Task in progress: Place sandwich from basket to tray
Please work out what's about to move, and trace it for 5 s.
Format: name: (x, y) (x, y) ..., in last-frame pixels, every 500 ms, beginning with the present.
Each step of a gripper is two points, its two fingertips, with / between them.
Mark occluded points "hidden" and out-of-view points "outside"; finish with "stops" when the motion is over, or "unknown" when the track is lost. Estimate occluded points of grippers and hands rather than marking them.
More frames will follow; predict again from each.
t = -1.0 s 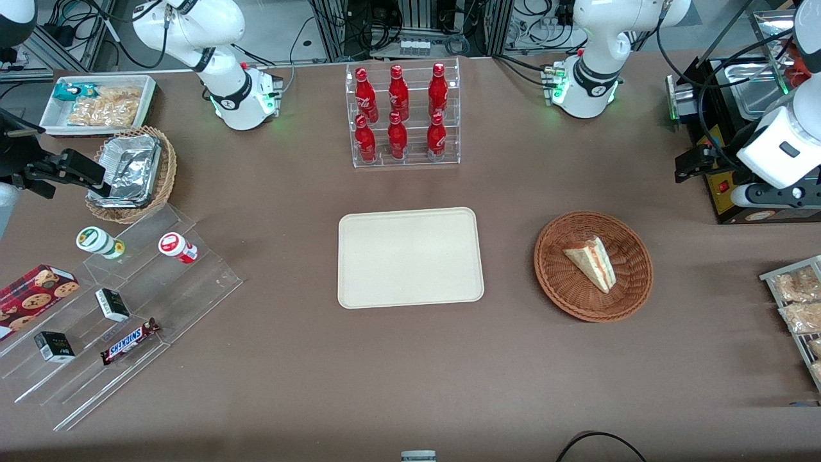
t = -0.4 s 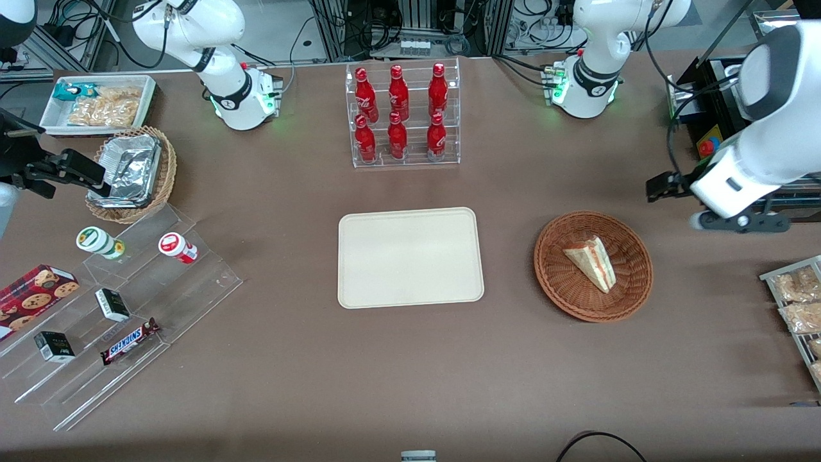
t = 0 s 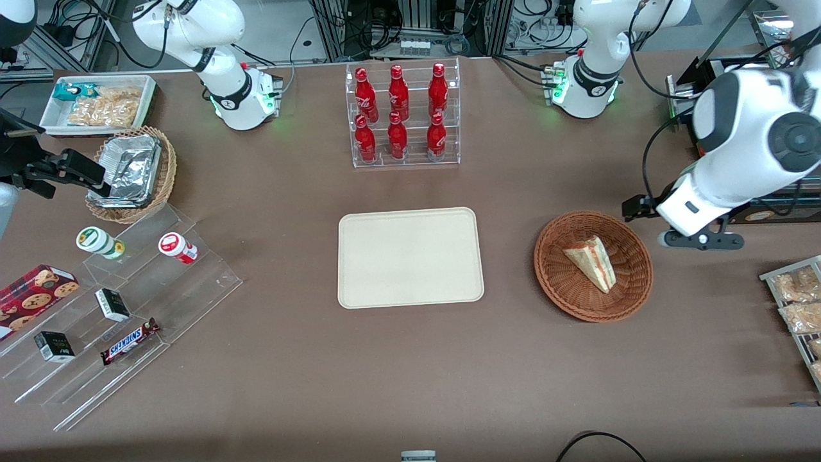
triangular sandwich: (591, 263) (591, 263) (591, 263) (591, 263) (591, 263) (591, 263) (574, 263) (529, 262) (467, 261) (422, 263) (412, 261)
gripper: (628, 217)/(672, 219) (602, 234)/(639, 227) (591, 246)/(620, 225) (585, 260)/(606, 235) (580, 262)/(600, 238) (584, 257)/(593, 246) (579, 244)/(585, 241) (530, 233)/(536, 232) (462, 234)/(468, 233) (417, 241)/(422, 240) (405, 246)/(410, 244)

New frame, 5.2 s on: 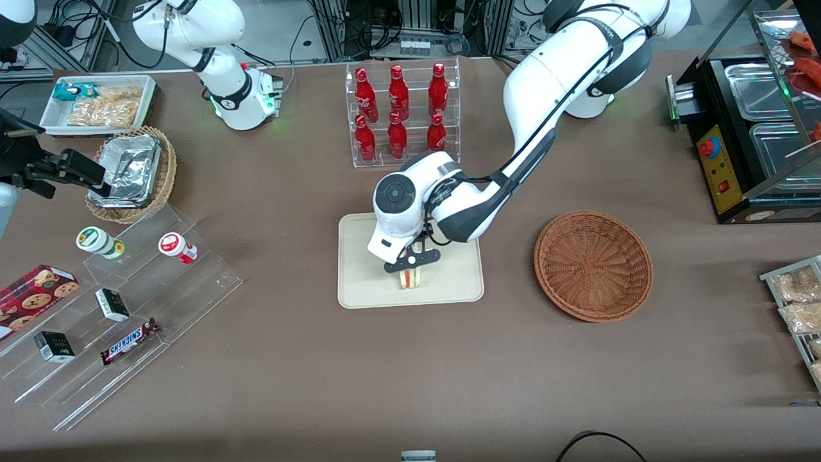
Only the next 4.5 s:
gripper: (404, 245)/(409, 244) (405, 242)/(411, 241) (403, 240)/(414, 237) (388, 241)/(422, 233) (423, 244)/(461, 230) (474, 250)/(512, 232) (527, 232)/(568, 217) (563, 201)/(607, 192) (603, 176)/(650, 173) (646, 166)/(696, 164)

